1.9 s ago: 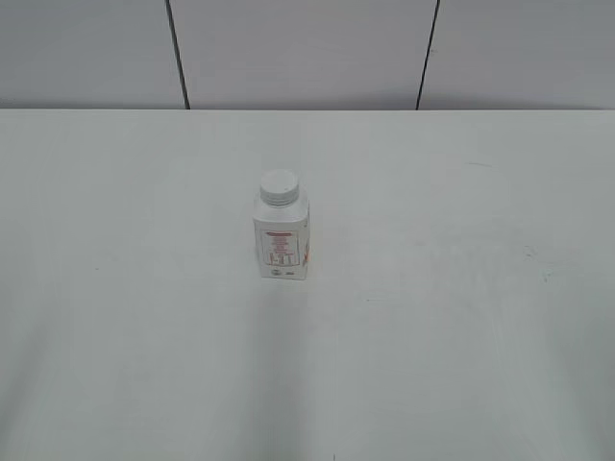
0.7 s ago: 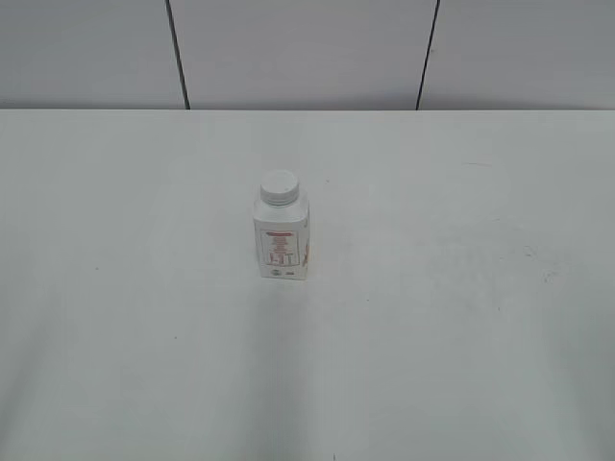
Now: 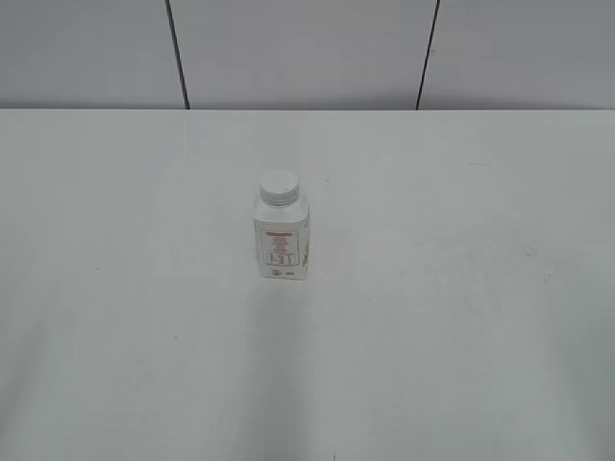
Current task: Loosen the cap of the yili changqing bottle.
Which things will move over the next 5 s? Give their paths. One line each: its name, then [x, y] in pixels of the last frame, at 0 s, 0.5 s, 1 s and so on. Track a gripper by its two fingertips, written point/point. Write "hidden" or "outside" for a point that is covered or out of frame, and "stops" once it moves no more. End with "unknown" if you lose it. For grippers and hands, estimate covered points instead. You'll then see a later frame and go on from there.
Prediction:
robot's left gripper: outside outside outside outside outside outside [100, 153]/[132, 172] [184, 197]/[199, 225] [235, 196]/[244, 226] [252, 217]/[255, 249] [271, 215]/[271, 249]

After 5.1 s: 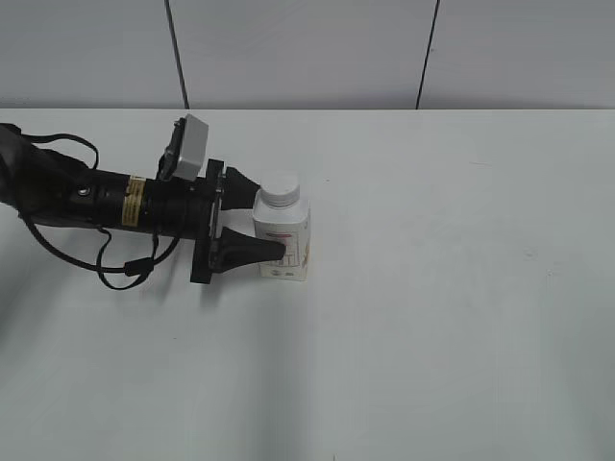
white plastic yogurt bottle: [282, 232] [282, 234] [299, 233] [327, 233] [356, 233] [362, 232] [366, 231] stops
white bottle cap: [280, 185] [280, 187] [297, 186] [328, 186] [361, 186] [366, 186] stops
robot's left gripper: [283, 214]/[282, 249] [288, 214]/[287, 243] [302, 213]/[303, 237] [367, 227]/[368, 251] [361, 217]/[366, 241] [369, 211]/[376, 234] [370, 214]/[376, 238] stops
robot's right gripper: outside outside outside outside outside [535, 166]/[581, 157] [399, 158]/[437, 142] [368, 176]/[403, 157] [353, 170]/[390, 152] [350, 196]/[387, 177] [361, 197]/[387, 183]

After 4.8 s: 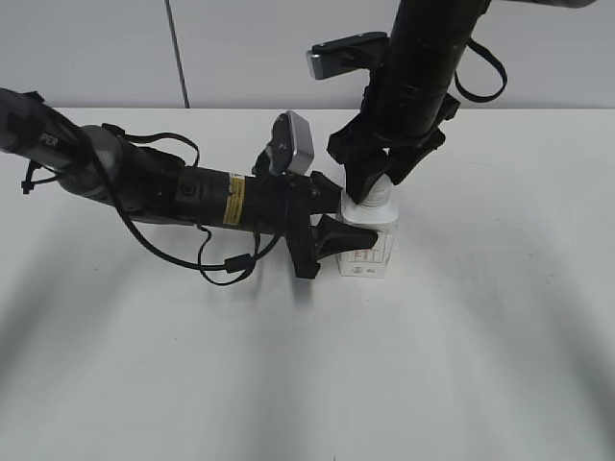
white bottle cap: [371, 184] [371, 184] [370, 184] [363, 170] [376, 153] [413, 146] [472, 174] [457, 207] [450, 218] [447, 223] [447, 223]
robot's left gripper: [370, 215]/[376, 239] [370, 215]/[375, 239] [370, 216]/[375, 240] [369, 216]/[375, 239] [370, 216]/[375, 239] [370, 216]/[375, 239] [369, 216]/[375, 239] [369, 216]/[375, 239] [369, 216]/[375, 239] [366, 217]/[373, 256] [318, 213]/[319, 247]
robot's right gripper: [355, 196]/[388, 180] [364, 198]/[389, 183] [378, 199]/[373, 172] [376, 186]/[363, 159] [367, 157]/[387, 137] [388, 145]/[420, 134] [464, 195]/[497, 189] [440, 209]/[471, 207] [435, 225]/[468, 221] [430, 216]/[476, 212] [445, 186]/[495, 181]

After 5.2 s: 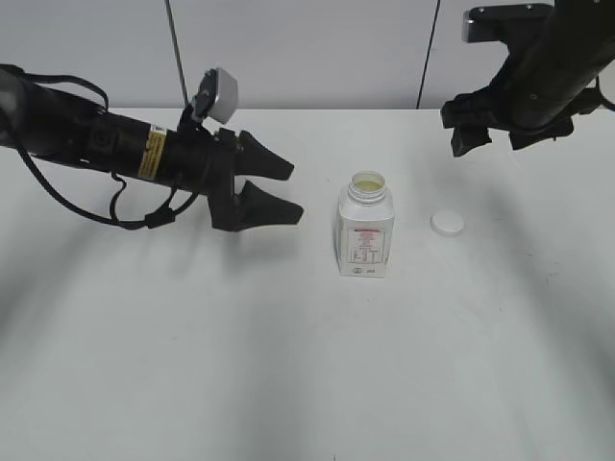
robot's left gripper: [296, 183]/[301, 214] [181, 77]/[212, 105] [72, 76]/[117, 100] [20, 53]/[70, 70] outside/[28, 50] outside outside outside stops
robot's right gripper: [458, 152]/[510, 145] [498, 92]/[551, 68] [524, 20]/outside outside outside outside outside outside stops

